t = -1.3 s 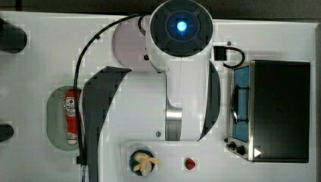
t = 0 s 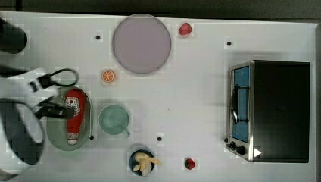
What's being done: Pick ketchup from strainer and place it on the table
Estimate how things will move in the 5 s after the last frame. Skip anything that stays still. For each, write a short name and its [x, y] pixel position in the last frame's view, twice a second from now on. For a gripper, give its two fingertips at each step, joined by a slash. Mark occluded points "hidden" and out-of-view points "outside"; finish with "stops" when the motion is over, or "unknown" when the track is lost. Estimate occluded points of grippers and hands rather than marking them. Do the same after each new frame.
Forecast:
red ketchup bottle: [74, 114] [74, 114] [74, 114] [74, 114] [75, 113] [63, 111] [43, 102] [79, 73] [138, 58] hidden hidden
gripper: [69, 111]/[39, 104] [44, 122]/[14, 122] [64, 123]/[40, 124] [80, 121]/[59, 120] [81, 117]/[67, 115] [72, 117]/[56, 115] [45, 110]/[27, 106] [69, 83]/[49, 75] [153, 66]/[137, 57] [193, 73]/[177, 64] [180, 84]/[165, 77]

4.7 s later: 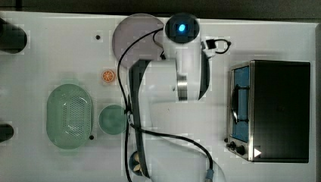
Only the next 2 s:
gripper: [189, 75]/[174, 66] [173, 92]/[159, 85] [173, 108]/[158, 101] [177, 95]/[158, 86] [193, 64]/[168, 50]

